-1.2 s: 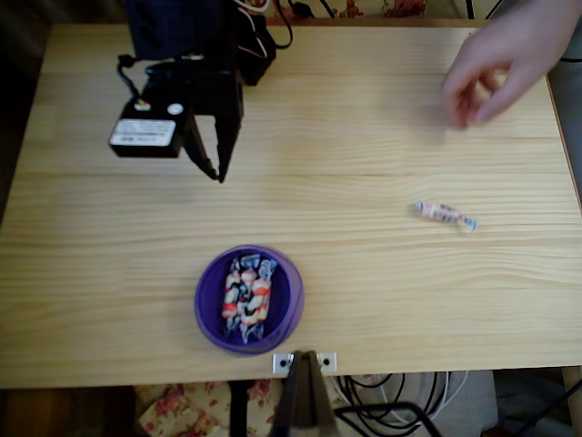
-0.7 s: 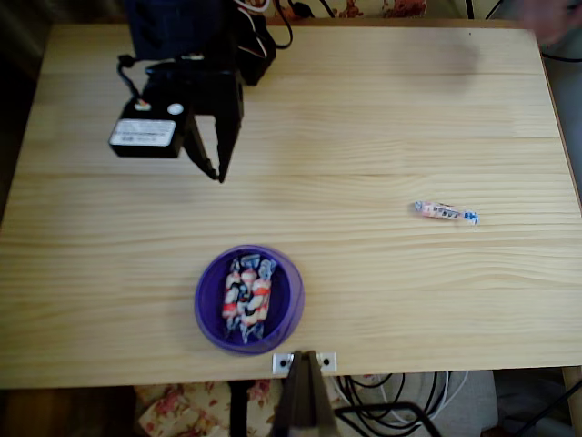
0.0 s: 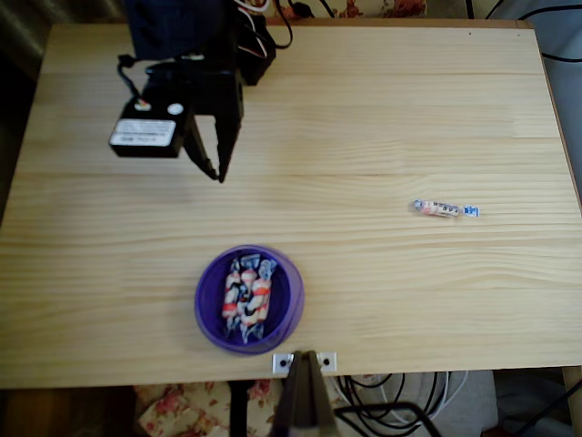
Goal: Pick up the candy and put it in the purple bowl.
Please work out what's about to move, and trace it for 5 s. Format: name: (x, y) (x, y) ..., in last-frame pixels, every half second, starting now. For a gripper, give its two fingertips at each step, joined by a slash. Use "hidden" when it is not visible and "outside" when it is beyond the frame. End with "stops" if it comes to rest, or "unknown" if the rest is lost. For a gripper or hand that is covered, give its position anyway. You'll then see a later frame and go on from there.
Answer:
gripper: (222, 184)/(222, 184) (210, 184)/(210, 184) (220, 184)/(220, 184) (222, 181)/(222, 181) (267, 158)/(267, 158) (369, 152)/(369, 152) (425, 172)/(425, 172) (451, 193)/(448, 206) (450, 201)/(446, 223) (449, 200)/(444, 216) (452, 200)/(450, 208)

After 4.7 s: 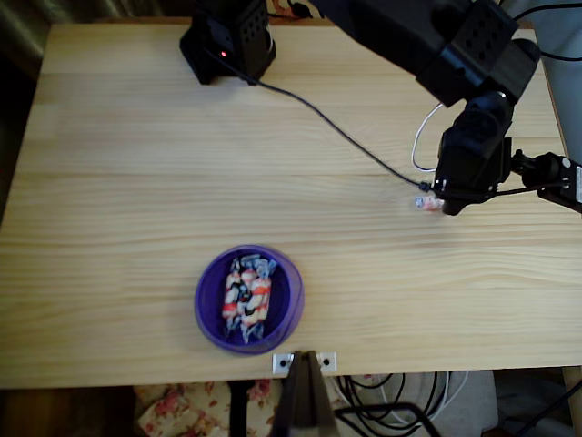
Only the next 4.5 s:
pink and blue wrapped candy: (445, 202) (436, 206) (361, 247) (242, 265) (226, 275) (239, 286) stops
gripper: (452, 200)/(449, 212) (447, 203)/(444, 211) (394, 258)/(382, 266) (238, 266)/(223, 267) (253, 288)/(241, 286) (260, 287)/(240, 285) (205, 251)/(205, 251) (218, 192)/(218, 192) (235, 181)/(235, 181) (236, 181)/(236, 181)

